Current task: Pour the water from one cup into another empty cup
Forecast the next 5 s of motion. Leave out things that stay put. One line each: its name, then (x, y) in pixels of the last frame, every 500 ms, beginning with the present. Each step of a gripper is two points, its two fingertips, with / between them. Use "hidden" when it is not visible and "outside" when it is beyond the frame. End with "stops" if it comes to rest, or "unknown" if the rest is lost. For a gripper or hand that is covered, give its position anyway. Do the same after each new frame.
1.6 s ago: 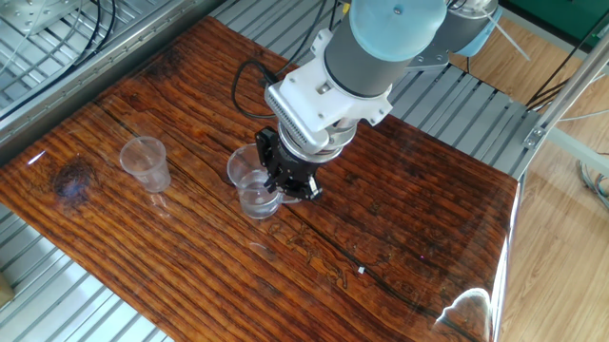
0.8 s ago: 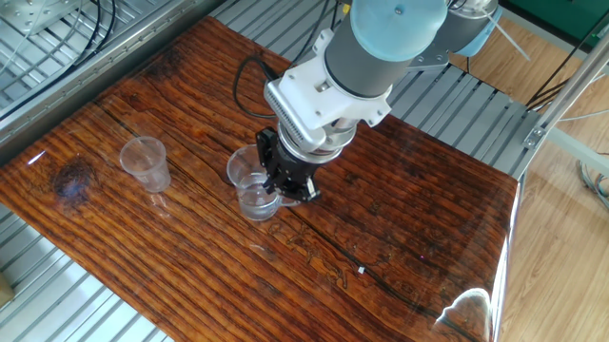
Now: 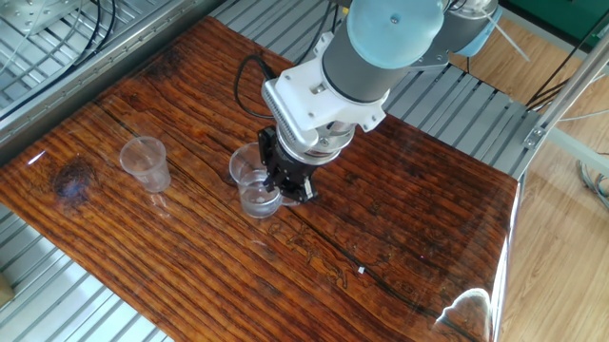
gripper: (272, 185)/(272, 184) (273, 185)/(273, 184) (276, 190)/(269, 180) (281, 197)/(269, 180) (281, 190)/(269, 175) (284, 180)/(271, 165) (290, 175)/(275, 162) (318, 183)/(308, 182) (341, 184)/(325, 189) (331, 174)/(313, 185) (326, 186)/(310, 198)

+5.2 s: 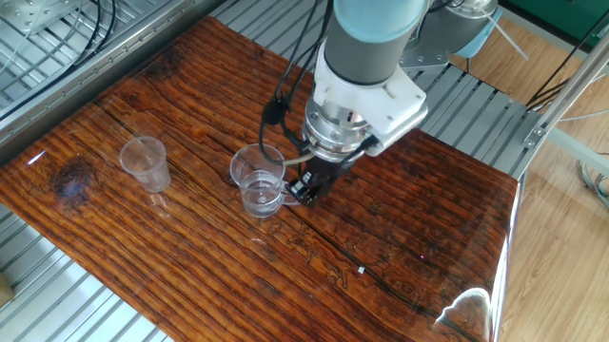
gripper: (325, 189)/(310, 202) (324, 193)/(311, 205) (326, 186)/(315, 199) (322, 193)/(310, 207) (318, 207)/(306, 221) (311, 209)/(299, 223) (313, 200)/(301, 214) (317, 196)/(305, 211) (318, 194)/(307, 210) (314, 193)/(304, 210) (309, 192)/(300, 209)

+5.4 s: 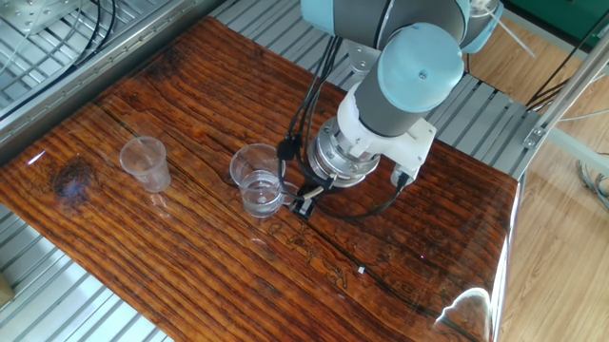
gripper: (305, 192)/(297, 209) (303, 192)/(294, 209) (299, 192)/(291, 208) (295, 193)/(287, 209) (291, 187)/(283, 203) (293, 187)/(285, 203) (294, 188)/(287, 202) (290, 196)/(289, 197) (290, 197)/(290, 198) (295, 196)/(294, 197) (294, 192)/(294, 193)

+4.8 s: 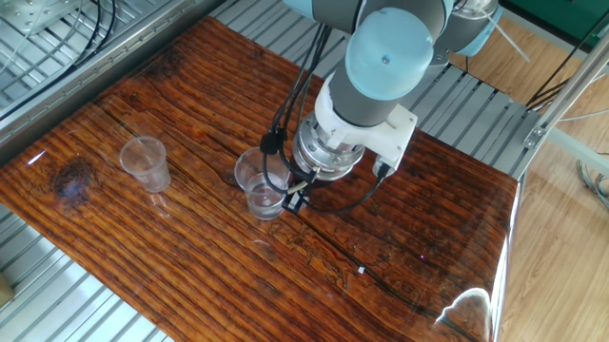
clear mug with handle: (265, 183) (262, 178) (259, 175) (254, 173) (241, 171) (223, 169) (210, 165) (207, 166) (202, 164) stops
gripper: (296, 195)/(295, 196) (292, 191)/(292, 191) (288, 188)/(288, 189) (285, 185)/(285, 185) (272, 181)/(272, 182) (256, 180)/(256, 180) (243, 174)/(242, 175) (238, 176)/(237, 177) (232, 170)/(231, 171) (228, 168)/(227, 169) (226, 171)/(226, 171)

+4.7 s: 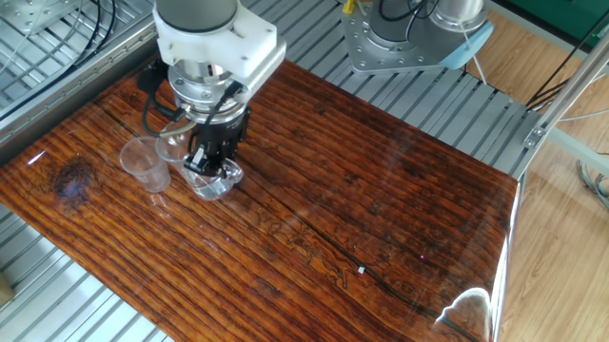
clear mug with handle: (197, 161) (199, 165) (201, 169) (201, 169) (200, 167) (202, 168) (205, 170) (208, 172) (207, 172) (194, 172) (182, 173)
gripper: (227, 169)/(226, 170) (227, 171)/(226, 172) (232, 175)/(231, 176) (230, 177)/(230, 178) (228, 176)/(227, 176) (230, 175)/(230, 175) (236, 178)/(235, 179) (237, 179)/(237, 180) (236, 179)/(235, 180) (225, 179)/(225, 179) (209, 177)/(208, 178)

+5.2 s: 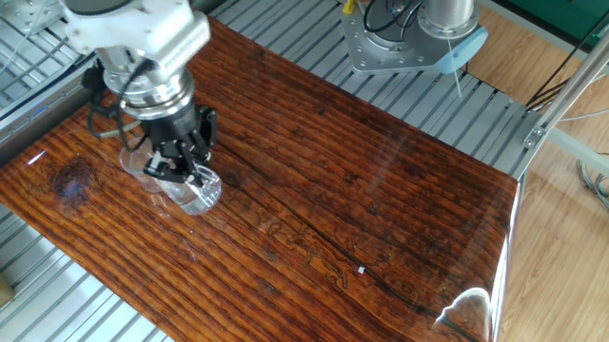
gripper: (205, 176)/(204, 177) (201, 173)/(200, 174) (208, 171)/(207, 172) (208, 169)/(208, 170) (207, 166)/(206, 167) (204, 162)/(203, 163) (199, 160)/(199, 161) (198, 164)/(197, 165) (192, 168)/(191, 168) (189, 161)/(188, 162) (187, 158)/(186, 159)

